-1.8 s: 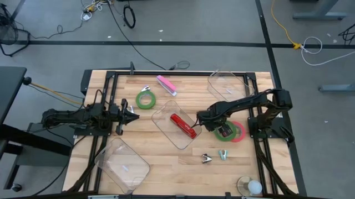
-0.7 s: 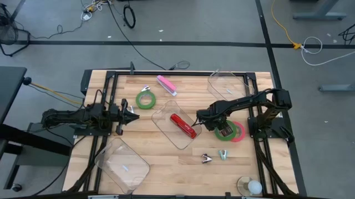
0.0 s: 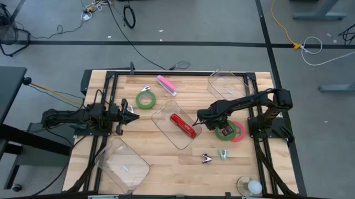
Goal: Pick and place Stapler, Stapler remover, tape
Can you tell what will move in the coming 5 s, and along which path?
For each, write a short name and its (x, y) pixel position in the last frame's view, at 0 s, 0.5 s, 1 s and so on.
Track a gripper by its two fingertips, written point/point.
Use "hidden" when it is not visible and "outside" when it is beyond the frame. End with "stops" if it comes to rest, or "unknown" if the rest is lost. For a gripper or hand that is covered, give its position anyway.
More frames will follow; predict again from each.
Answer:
green tape roll: (226, 130) (222, 128) (211, 118) (208, 109) (209, 102) (210, 101) (211, 100) (213, 95) (218, 88) (221, 83) (224, 80)
robot's right gripper: (222, 125)/(220, 122) (219, 121)/(217, 118) (208, 109)/(207, 106) (206, 101)/(206, 98) (208, 95)/(208, 92) (209, 94)/(209, 91) (210, 95)/(210, 91) (213, 88)/(213, 85) (219, 82)/(219, 79) (224, 76)/(226, 73) (228, 74)/(230, 72)

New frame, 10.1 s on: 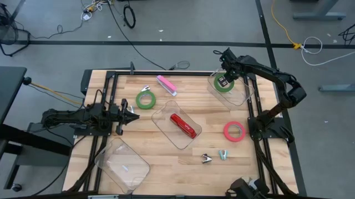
robot's right gripper: (229, 79)/(231, 77) (225, 81)/(230, 78) (225, 80)/(229, 76) (223, 90)/(226, 84) (220, 102)/(217, 96) (224, 114)/(219, 109) (226, 123)/(220, 118) (229, 129)/(223, 124) (232, 126)/(226, 122) (230, 129)/(224, 125) (229, 128)/(225, 125)

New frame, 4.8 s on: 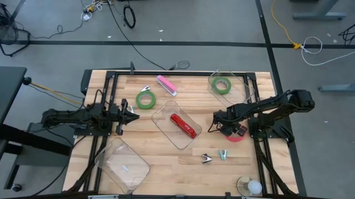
red tape roll: (235, 132) (235, 132) (232, 132) (227, 121) (222, 110) (217, 99) (227, 85) (233, 85) (235, 90) (236, 94) (237, 98)
robot's right gripper: (230, 129)/(225, 125) (229, 128)/(226, 126) (225, 127)/(223, 126) (211, 121)/(209, 118) (209, 110)/(207, 107) (216, 92)/(216, 89) (229, 75)/(230, 72) (235, 78)/(236, 75) (238, 87)/(238, 84) (239, 91)/(240, 87) (238, 95)/(238, 88)

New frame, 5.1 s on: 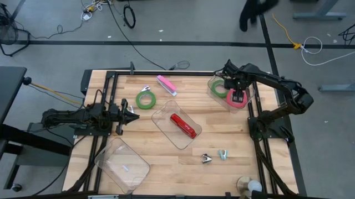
robot's right gripper: (237, 95)/(238, 88) (234, 90)/(236, 83) (217, 84)/(219, 76) (206, 96)/(206, 87) (205, 114)/(203, 105) (211, 128)/(208, 119) (213, 139)/(208, 131) (216, 150)/(211, 141) (212, 158)/(207, 149) (210, 161)/(207, 152) (210, 165)/(208, 154)

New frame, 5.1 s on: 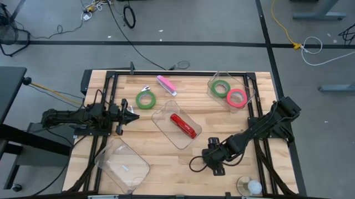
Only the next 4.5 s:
robot's right gripper: (210, 165)/(208, 154) (208, 165)/(206, 151) (207, 168)/(204, 154) (207, 170)/(204, 155) (208, 168)/(205, 154) (208, 165)/(205, 151) (207, 166)/(205, 152) (206, 166)/(204, 152) (206, 164)/(204, 153) (202, 166)/(201, 159)

